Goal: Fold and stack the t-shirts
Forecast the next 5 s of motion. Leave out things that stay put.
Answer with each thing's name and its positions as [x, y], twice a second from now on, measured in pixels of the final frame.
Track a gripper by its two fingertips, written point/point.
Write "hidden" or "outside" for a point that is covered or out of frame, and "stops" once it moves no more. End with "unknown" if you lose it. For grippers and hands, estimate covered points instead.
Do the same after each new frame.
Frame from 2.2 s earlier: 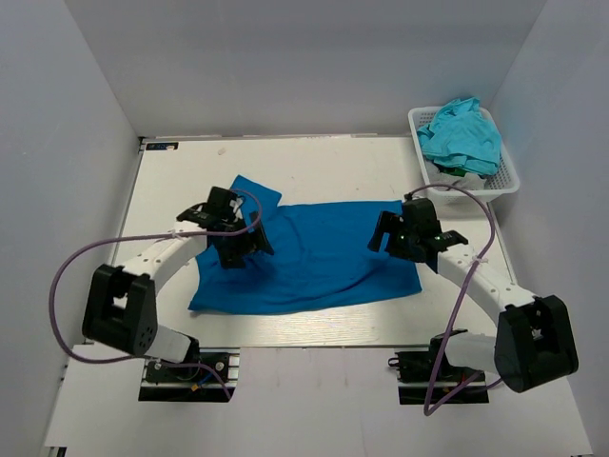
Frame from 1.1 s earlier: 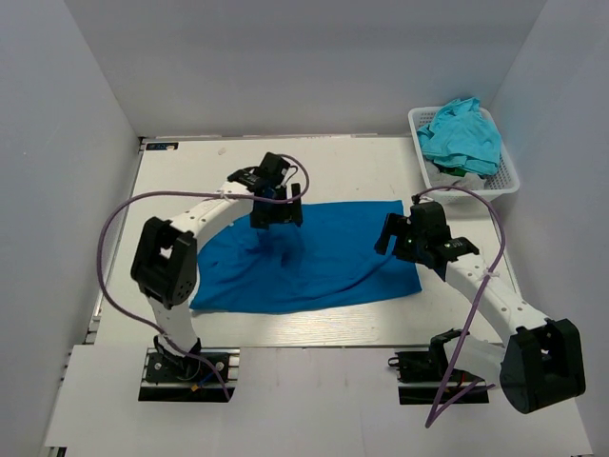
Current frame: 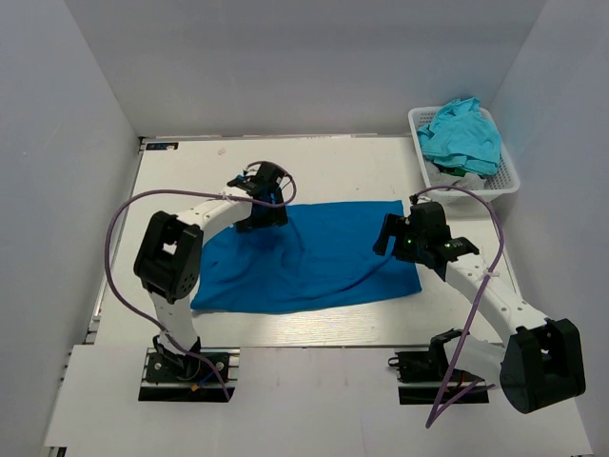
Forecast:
robot's left gripper: [249, 230]/[278, 224] [241, 221]/[270, 214] [219, 188]/[247, 176] [227, 183]/[252, 175] [233, 175]/[245, 172] [237, 180]/[243, 178] [240, 182]/[240, 182] [239, 185]/[239, 185] [240, 190]/[240, 190] [230, 189]/[230, 189] [218, 224]/[218, 224]
robot's right gripper: [375, 246]/[403, 252] [379, 244]/[408, 250] [381, 218]/[410, 225] [380, 198]/[409, 204] [385, 196]/[414, 202] [386, 199]/[415, 206] [383, 202]/[410, 208] [380, 196]/[406, 204] [389, 198]/[396, 201] [393, 197]/[393, 197] [402, 202]/[402, 202]

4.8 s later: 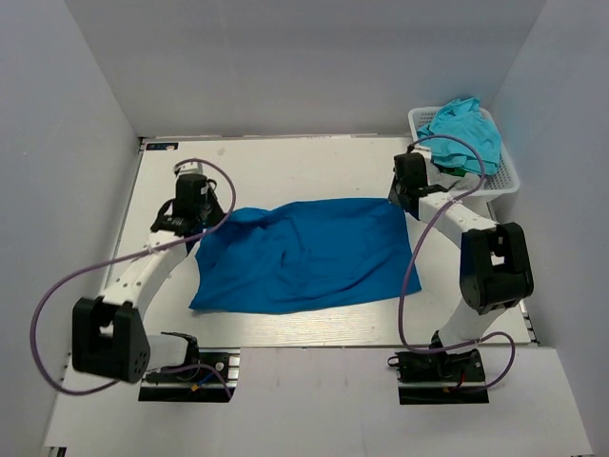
blue t-shirt: [306, 256] [306, 265] stops
robot's left gripper: [221, 209]/[221, 209] [213, 251]/[213, 251] [211, 281]/[211, 281] [206, 293]/[227, 266] [221, 266]/[245, 244] [220, 268]/[244, 250] [234, 254]/[260, 239] [247, 261]/[273, 250] [260, 283]/[285, 277] [246, 240]/[275, 233] [250, 258]/[278, 252]
robot's right gripper: [399, 195]/[399, 195] [407, 207]/[407, 207] [410, 235]/[412, 236] [401, 234]/[430, 245] [364, 234]/[391, 235] [366, 249]/[393, 249] stops

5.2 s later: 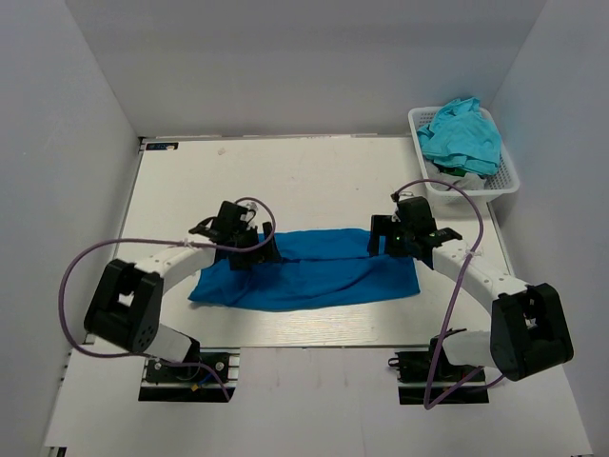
blue t-shirt: [304, 269] [304, 269] [304, 269] [302, 263] [298, 244] [293, 226] stops
robot's left gripper: [255, 266]/[282, 260] [263, 280]/[288, 277] [243, 250]/[271, 237] [233, 252]/[258, 236] [283, 166]/[304, 152] [314, 152]/[329, 141] [289, 133]/[307, 121] [250, 158]/[274, 145] [232, 272]/[256, 257] [229, 279]/[254, 264] [241, 285]/[257, 276]
robot's right gripper: [369, 248]/[397, 248] [369, 248]/[396, 248] [366, 238]/[393, 239] [359, 255]/[385, 254] [320, 329]/[336, 310] [304, 331]/[313, 306] [279, 322]/[289, 298] [289, 290]/[311, 273] [321, 298]/[347, 291] [307, 299]/[327, 292] [309, 302]/[318, 299]

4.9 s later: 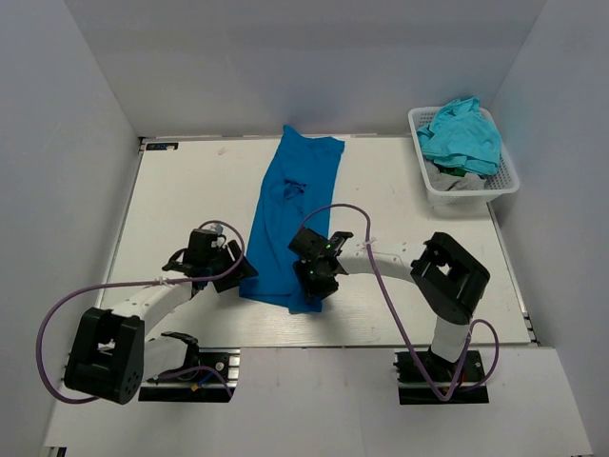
blue t-shirt: [293, 226] [293, 227] [293, 228] [293, 227] [292, 225] [296, 204] [298, 194] stops
robot's left gripper: [240, 283]/[257, 274] [246, 291]/[257, 285] [244, 305]/[254, 298] [248, 301]/[248, 301] [245, 287]/[245, 287] [259, 239]/[259, 239] [272, 186]/[272, 186] [275, 175]/[282, 172] [246, 186]/[274, 177] [241, 219]/[268, 210] [242, 224]/[268, 214]
robot's right gripper: [307, 302]/[319, 298] [309, 305]/[316, 303] [310, 310]/[318, 308] [310, 311]/[317, 309] [309, 303]/[309, 303] [299, 252]/[299, 252] [310, 203]/[310, 203] [312, 190]/[320, 191] [317, 177]/[342, 181] [296, 206]/[320, 207] [267, 199]/[288, 200]

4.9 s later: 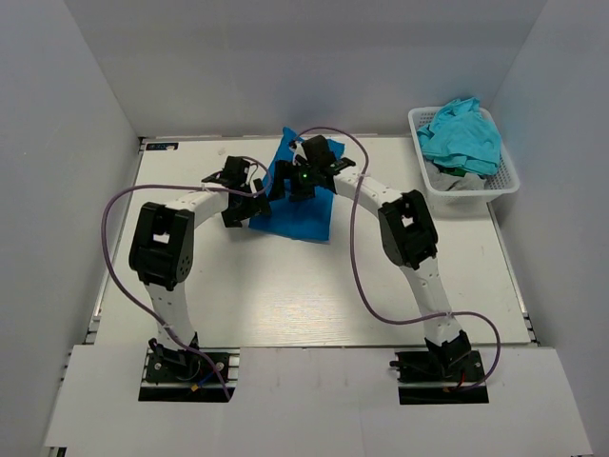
blue t-shirt: [298, 189] [298, 189] [298, 189] [298, 189] [298, 189] [298, 193] [297, 219] [302, 252] [301, 247] [300, 241] [301, 234]
robot's left gripper: [242, 224]/[268, 214] [241, 226]/[267, 216] [239, 233]/[266, 222] [237, 232]/[263, 221] [257, 229]/[261, 227] [261, 227]/[263, 226] [257, 264]/[259, 263] [252, 260]/[254, 259] [261, 227]/[262, 226] [269, 202]/[270, 201] [274, 191]/[276, 190]
robot's right gripper: [269, 198]/[289, 198] [269, 165]/[290, 171] [304, 168]/[327, 174] [320, 224]/[344, 228] [311, 234]/[334, 238] [318, 234]/[318, 234] [330, 264]/[330, 264] [335, 289]/[335, 289] [335, 273]/[335, 273] [335, 244]/[335, 244] [337, 225]/[339, 226]

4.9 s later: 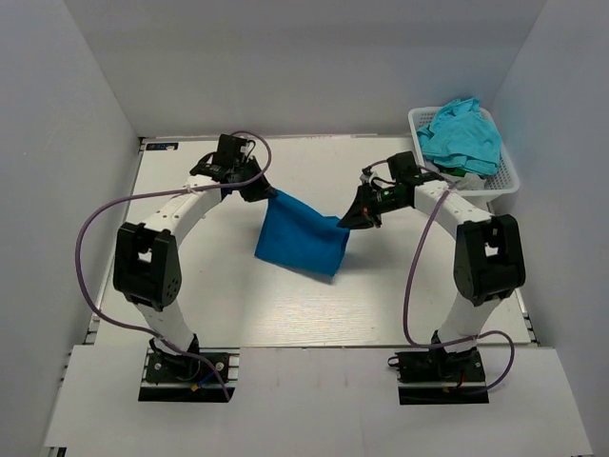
blue t-shirt: [302, 235] [301, 231] [300, 228] [299, 229] [296, 229] [295, 228] [295, 227] [291, 225] [245, 191] [211, 176] [191, 171]
robot's left gripper: [273, 193]/[275, 192] [262, 189]/[287, 175] [272, 191]/[296, 180] [283, 205]/[304, 195] [274, 204]/[298, 196] [244, 211]/[273, 206] [250, 227]/[272, 224] [263, 221]/[263, 221] [223, 174]/[225, 174] [174, 167]/[176, 166] [155, 161]/[157, 160]
robot's right gripper: [338, 228]/[338, 228] [338, 194]/[357, 207] [333, 210]/[354, 214] [322, 224]/[342, 228] [323, 219]/[345, 223] [356, 219]/[383, 222] [374, 236]/[403, 241] [384, 237]/[415, 242] [387, 235]/[418, 241] [368, 179]/[399, 182] [364, 170]/[395, 172]

